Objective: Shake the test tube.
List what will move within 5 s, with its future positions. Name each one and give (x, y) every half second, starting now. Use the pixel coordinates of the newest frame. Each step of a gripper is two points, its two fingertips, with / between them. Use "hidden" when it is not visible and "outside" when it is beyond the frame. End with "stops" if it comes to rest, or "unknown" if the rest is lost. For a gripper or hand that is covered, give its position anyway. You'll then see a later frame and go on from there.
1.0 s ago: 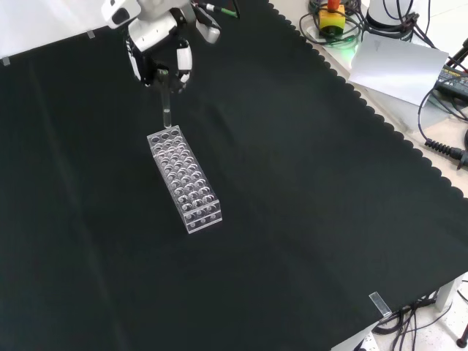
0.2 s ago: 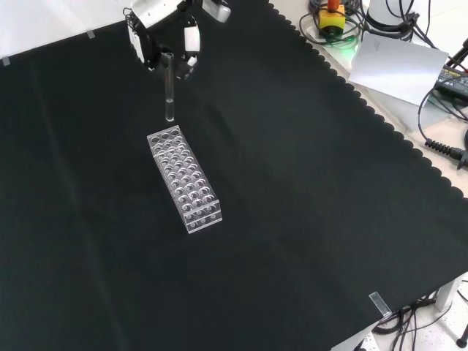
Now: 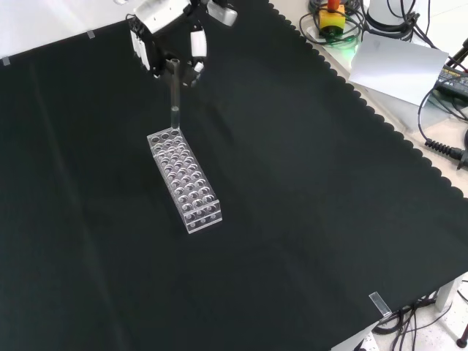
clear glass test tube: (175, 94) (186, 97) (173, 68) (159, 18) (156, 4) (160, 19) (183, 65) (184, 79) (174, 66) (168, 58) (165, 51)
robot gripper: (167, 78)/(183, 80) (178, 78)/(193, 81) (166, 51)/(181, 53) (153, 9)/(168, 10) outside (154, 8)/(170, 8) (176, 48)/(192, 51) (177, 62)/(192, 64) (166, 50)/(182, 53) (161, 42)/(176, 45) (157, 37)/(173, 40)

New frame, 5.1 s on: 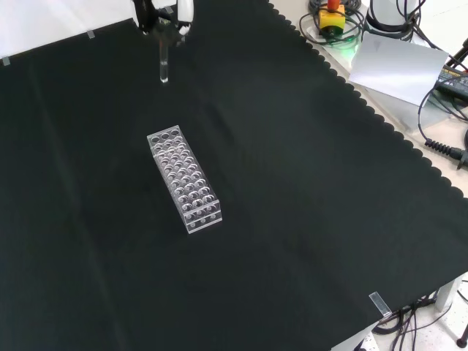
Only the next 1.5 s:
clear glass test tube: (164, 50) (169, 62) (173, 74) (176, 82)
robot gripper: (156, 36)/(172, 39) (161, 48)/(176, 51) (165, 59)/(181, 62) (168, 67)/(184, 69)

